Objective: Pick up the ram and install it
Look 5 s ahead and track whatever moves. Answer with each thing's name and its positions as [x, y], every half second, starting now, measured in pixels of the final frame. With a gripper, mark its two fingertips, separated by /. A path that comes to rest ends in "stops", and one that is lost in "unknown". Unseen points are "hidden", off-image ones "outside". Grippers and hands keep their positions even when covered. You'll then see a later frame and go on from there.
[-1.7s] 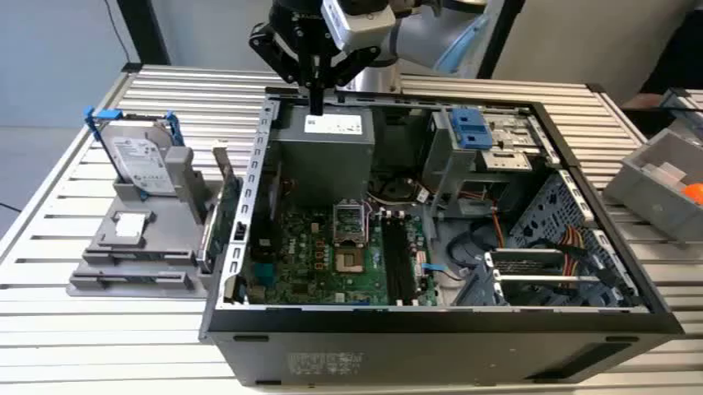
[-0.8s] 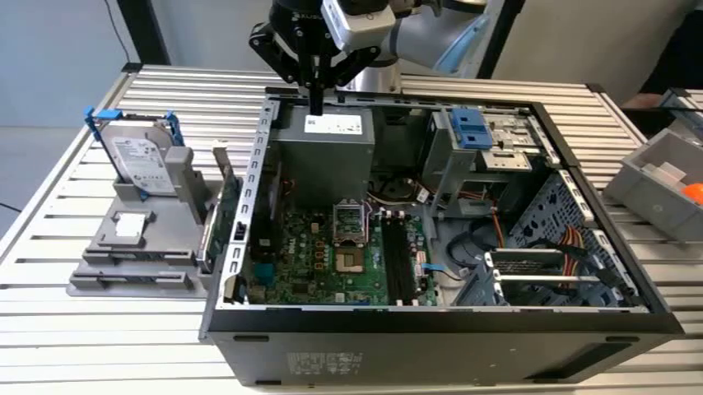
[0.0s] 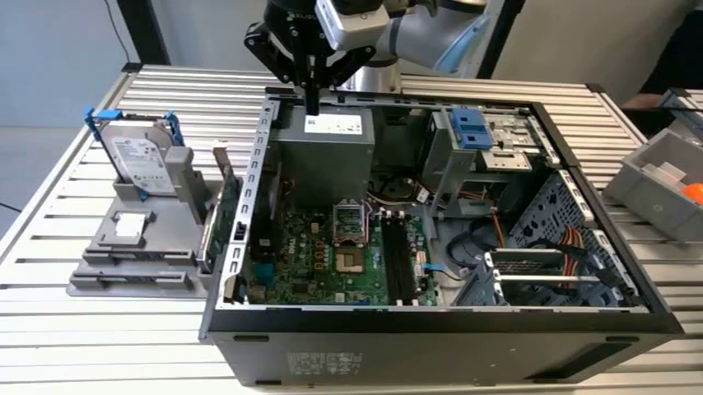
gripper: [315, 110]/[315, 110] [309, 110]/[309, 110] [303, 110]/[303, 110] [295, 110]/[295, 110] [290, 110]/[290, 110] [284, 109]/[284, 109] [277, 109]/[277, 109] [271, 109]/[271, 109] [265, 109]/[265, 109] [259, 109]/[259, 109] [253, 108]/[253, 108]

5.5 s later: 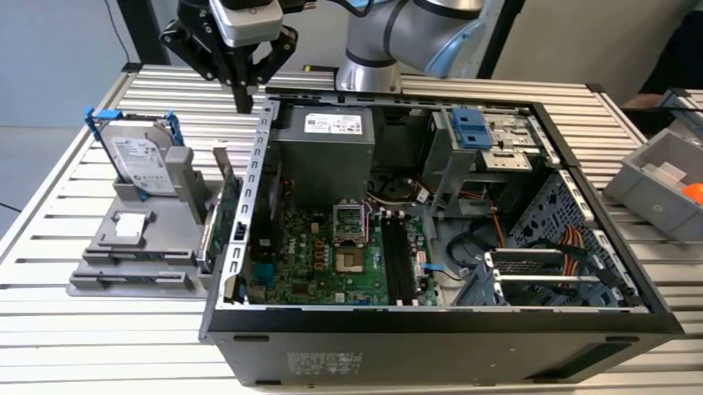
gripper: [247, 108]/[247, 108] [241, 108]/[241, 108] [235, 108]/[235, 108] [227, 107]/[227, 107] [220, 107]/[220, 107] [214, 107]/[214, 107] [208, 107]/[208, 107] [202, 107]/[202, 107] [195, 106]/[195, 106] [188, 106]/[188, 106] [182, 106]/[182, 106]

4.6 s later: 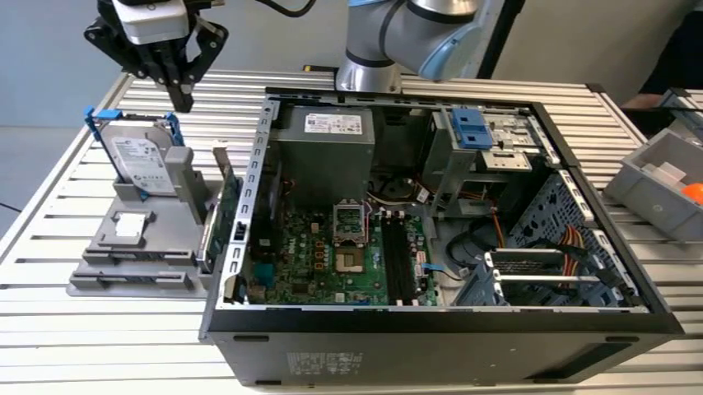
gripper: [187, 106]/[187, 106] [181, 106]/[181, 106] [177, 106]/[177, 106] [171, 106]/[171, 106] [164, 106]/[164, 106] [156, 105]/[156, 105] [149, 105]/[149, 105] [142, 105]/[142, 105] [135, 105]/[135, 105] [127, 104]/[127, 104] [120, 104]/[120, 104]

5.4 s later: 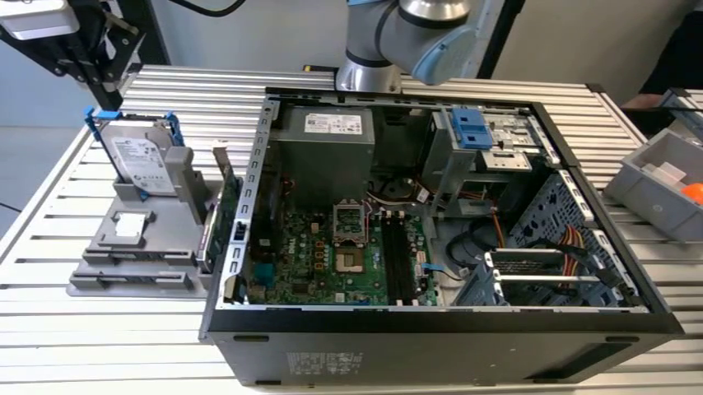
gripper: [115, 104]/[115, 104] [109, 104]/[109, 104] [109, 104]/[109, 104] [107, 106]/[107, 106] [105, 110]/[105, 110] [103, 113]/[103, 113] [99, 115]/[99, 115] [97, 118]/[97, 118] [94, 122]/[94, 122] [90, 127]/[90, 127] [87, 131]/[87, 131]

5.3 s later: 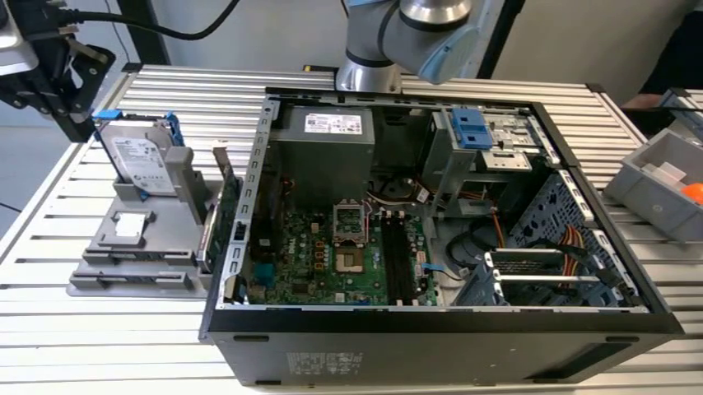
gripper: [85, 134]/[85, 134] [82, 138]/[82, 138] [78, 142]/[78, 142] [75, 147]/[75, 147] [71, 152]/[71, 152] [68, 159]/[68, 159] [64, 165]/[64, 165] stops

